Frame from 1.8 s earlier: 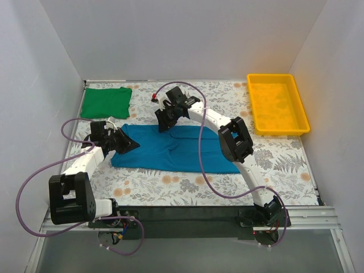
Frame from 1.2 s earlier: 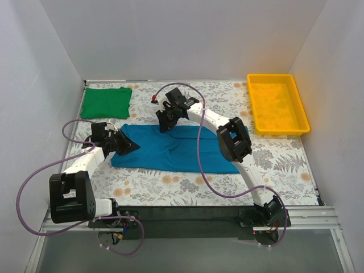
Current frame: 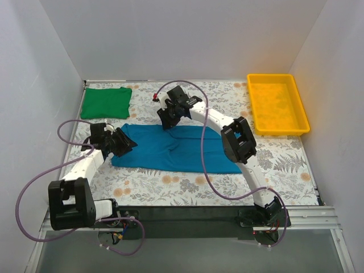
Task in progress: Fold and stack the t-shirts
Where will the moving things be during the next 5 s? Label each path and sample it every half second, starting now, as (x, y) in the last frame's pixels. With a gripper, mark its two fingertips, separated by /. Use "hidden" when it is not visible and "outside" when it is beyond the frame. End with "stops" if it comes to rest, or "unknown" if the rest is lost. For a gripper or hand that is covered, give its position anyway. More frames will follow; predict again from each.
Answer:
blue t-shirt: (183, 148) (183, 148) (183, 148) (183, 148) (183, 148) (183, 148) (183, 148) (183, 148) (184, 147) (193, 143) (209, 136)
robot's left gripper: (131, 149)/(136, 144) (120, 140)/(128, 132) (117, 134)/(125, 127) (120, 135)/(127, 129) (119, 134)/(126, 127) (112, 131)/(122, 124) (114, 137)/(124, 131) (113, 137)/(124, 131) (113, 137)/(124, 130) (115, 138)/(125, 132) (141, 150)/(147, 143)
robot's right gripper: (164, 128)/(167, 125) (208, 129)/(211, 119) (231, 144)/(238, 131) (231, 142)/(238, 130) (227, 142)/(231, 132) (175, 118)/(178, 110) (165, 125)/(170, 120) (162, 127)/(166, 122) (165, 126)/(165, 126) (191, 120)/(191, 120) (204, 108)/(211, 105)

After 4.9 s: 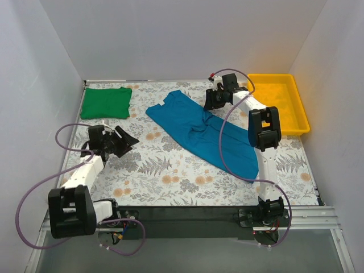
blue t-shirt: (209, 136) (209, 136) (209, 136) (198, 132) (191, 129) (191, 129) (190, 129) (189, 134) (188, 139) stops
robot's left gripper: (132, 147)/(139, 140) (157, 137)/(161, 131) (159, 125)/(160, 124) (147, 116)/(148, 115) (139, 116)/(146, 111) (121, 123)/(134, 117) (127, 135)/(139, 129) (131, 139)/(142, 135) (137, 145)/(147, 140) (154, 152)/(163, 148) (175, 167)/(187, 169)
robot's right gripper: (204, 109)/(209, 108) (208, 106)/(216, 99) (223, 127)/(232, 115) (228, 132)/(237, 121) (214, 152)/(217, 138) (205, 174)/(205, 160) (205, 170)/(205, 169) (188, 184)/(188, 184) (196, 192)/(193, 182) (222, 164)/(225, 151) (227, 156)/(235, 140)

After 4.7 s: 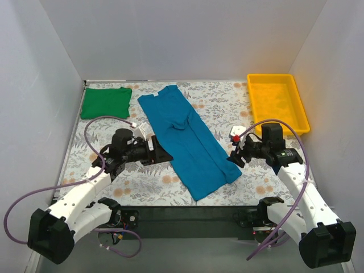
robot's left gripper: (164, 160)/(173, 158) (177, 168)/(190, 173) (184, 174)/(196, 185) (193, 183)/(203, 199) (196, 187)/(205, 204) (197, 189)/(205, 205) (195, 188)/(202, 200) (196, 188)/(202, 200) (195, 188)/(201, 199) (195, 188)/(200, 199) (200, 188)/(204, 197)
robot's right gripper: (226, 159)/(232, 145) (228, 155)/(236, 139) stops

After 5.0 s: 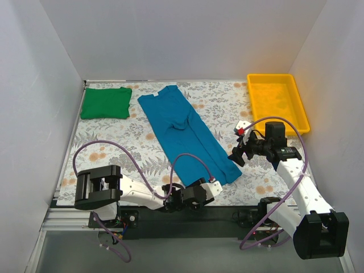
blue t-shirt: (187, 140) (187, 140) (187, 140) (186, 140) (185, 139) (185, 139) (185, 139) (185, 139) (183, 138) (182, 137) (181, 136)
robot's left gripper: (200, 188)/(205, 197) (199, 185)/(202, 191) (200, 187)/(200, 189) (198, 187)/(198, 189) (197, 188)/(198, 190) (197, 189)/(198, 190) (197, 189)/(198, 191) (197, 189)/(198, 191) (197, 189)/(198, 191) (197, 188)/(198, 189) (196, 183)/(196, 185)
robot's right gripper: (228, 156)/(237, 141) (228, 156)/(237, 141) (228, 156)/(236, 141) (227, 166)/(231, 149) (233, 186)/(228, 170) (233, 187)/(229, 177) (228, 181)/(228, 180) (229, 179)/(229, 179) (229, 173)/(229, 173) (225, 164)/(225, 164) (222, 158)/(222, 158)

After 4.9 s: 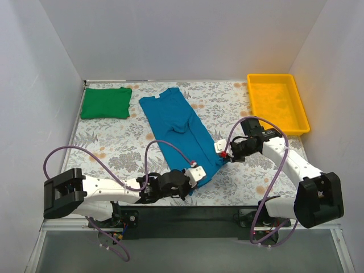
blue t-shirt: (181, 136) (180, 134) (179, 132) (178, 128) (177, 125) stops
robot's left gripper: (196, 185)/(197, 187) (194, 174)/(195, 176) (182, 159)/(183, 160) (173, 144)/(174, 145) (168, 135)/(169, 135) (166, 132)/(168, 133) (165, 130)/(166, 131) (165, 130)/(166, 130) (152, 119)/(166, 123) (145, 118)/(159, 122) (147, 132)/(163, 143)
robot's right gripper: (223, 160)/(223, 160) (218, 150)/(218, 150) (207, 135)/(207, 135) (198, 121)/(198, 121) (195, 117)/(195, 117) (194, 112)/(194, 112) (194, 114)/(194, 114) (193, 113)/(193, 113) (190, 111)/(194, 104) (203, 131)/(205, 119) (215, 151)/(215, 137)

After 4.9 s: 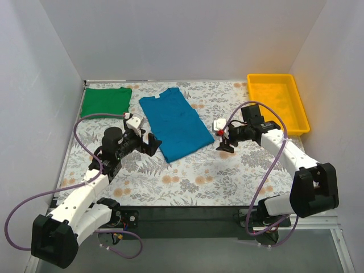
robot's left gripper: (145, 131)/(162, 141) (158, 141)/(172, 157) (161, 150)/(172, 167) (164, 153)/(173, 171) (165, 155)/(173, 173) (165, 155)/(172, 168) (166, 152)/(171, 161) (168, 156)/(169, 158) (169, 158)/(170, 159) (170, 160)/(170, 161) (171, 162)/(172, 164)
robot's right gripper: (216, 149)/(215, 135) (216, 156)/(215, 141) (216, 155)/(216, 140) (216, 155)/(216, 140) (216, 156)/(216, 141) (216, 156)/(216, 141) (216, 157)/(215, 142) (214, 162)/(211, 149) (210, 151)/(207, 140) (206, 142)/(205, 139) (207, 143)/(207, 143)

